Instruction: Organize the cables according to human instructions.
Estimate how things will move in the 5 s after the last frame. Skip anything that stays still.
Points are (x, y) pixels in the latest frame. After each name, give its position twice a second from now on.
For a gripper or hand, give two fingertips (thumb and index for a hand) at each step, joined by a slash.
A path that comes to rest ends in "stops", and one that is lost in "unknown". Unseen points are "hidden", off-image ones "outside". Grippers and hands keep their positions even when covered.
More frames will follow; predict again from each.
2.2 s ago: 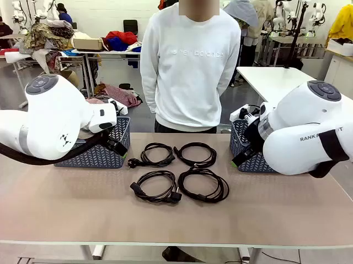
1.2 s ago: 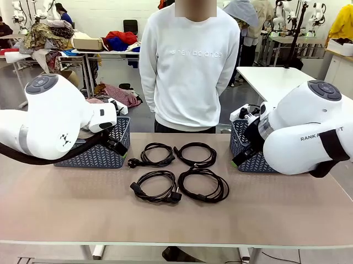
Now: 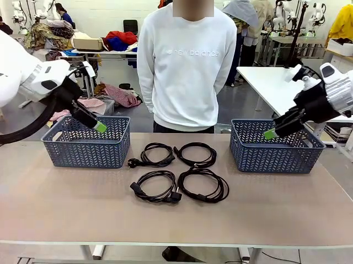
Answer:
hand on the left: outside outside (154, 130)/(153, 136) (151, 134)/(149, 140) (147, 136)/(145, 142) (145, 138)/(143, 143) (147, 138)/(145, 143) (151, 137)/(149, 142) stops
hand on the right: outside outside outside (243, 115)/(241, 123) (260, 113)/(265, 126) (257, 111)/(263, 123) (259, 110)/(264, 123) (262, 112)/(268, 124) outside outside outside
robot's right gripper: (275, 124)/(265, 135) (274, 122)/(267, 133) (276, 123)/(268, 134) (276, 123)/(268, 134) (276, 123)/(268, 134) (276, 123)/(268, 134) (276, 123)/(268, 134) (270, 126)/(262, 138) (249, 133)/(240, 146) (233, 145)/(224, 159) (231, 148)/(222, 161)

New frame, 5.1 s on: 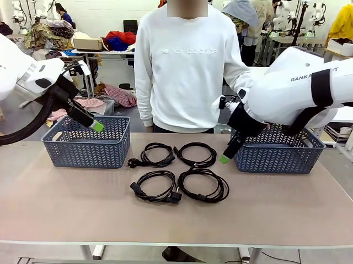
robot's right gripper: (231, 148)/(222, 161) (228, 151)/(218, 165) (211, 161)/(199, 173) (207, 172)/(194, 185) (207, 179)/(193, 192) (204, 180)/(190, 192) (203, 181)/(188, 193) (202, 183)/(188, 196) (202, 183)/(188, 196) (198, 186)/(188, 195) (196, 186)/(187, 194)

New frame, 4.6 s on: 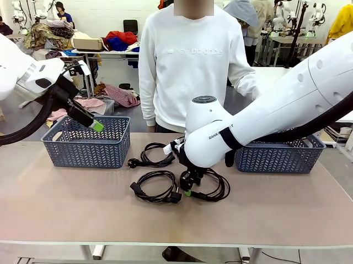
coiled black cable: (205, 184) (205, 184) (203, 183) (202, 182) (201, 181) (204, 171) (210, 155) (227, 142) (242, 135) (249, 134) (255, 133)
robot's right gripper: (197, 187)/(188, 195) (196, 186)/(187, 194) (192, 189)/(186, 194) (188, 191)/(187, 192) (188, 190)/(186, 192) (190, 183)/(188, 184) (200, 167)/(198, 169) (226, 155)/(226, 157) (247, 146)/(248, 147) stops

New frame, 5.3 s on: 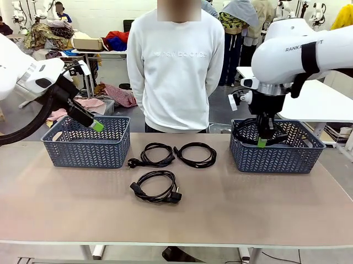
coiled black cable: (259, 132) (268, 128) (274, 124) (269, 122) (266, 126) (266, 139) (267, 154) stops
robot's right gripper: (262, 145)/(263, 146) (276, 141)/(277, 143) (276, 135)/(277, 137) (271, 133)/(272, 134) (268, 137)/(268, 138) (267, 137)/(270, 142) (267, 130)/(273, 139) (268, 126)/(274, 137) (268, 126)/(273, 137) (266, 126)/(269, 136) (261, 127)/(258, 137)

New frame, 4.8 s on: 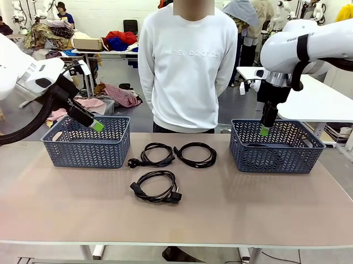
hand on the left: outside outside outside outside (133, 123)/(129, 129) (79, 103)/(72, 110) (91, 109)/(87, 117) (97, 111)/(92, 120) (95, 103)/(90, 112) (93, 99)/(88, 109) (92, 108)/(88, 117)
robot's right gripper: (263, 125)/(263, 135) (255, 131)/(248, 142) (243, 139)/(236, 152) stops

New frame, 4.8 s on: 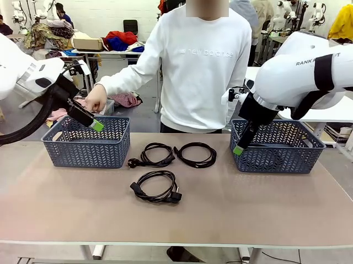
robot's left gripper: (100, 128)/(92, 117) (109, 139)/(104, 124) (115, 163)/(121, 142) (119, 173)/(128, 151) (119, 172)/(128, 149) (129, 181)/(138, 159) (143, 195)/(150, 175) (145, 201)/(151, 181) (145, 202)/(152, 182) (145, 203)/(152, 183) (148, 209)/(155, 189)

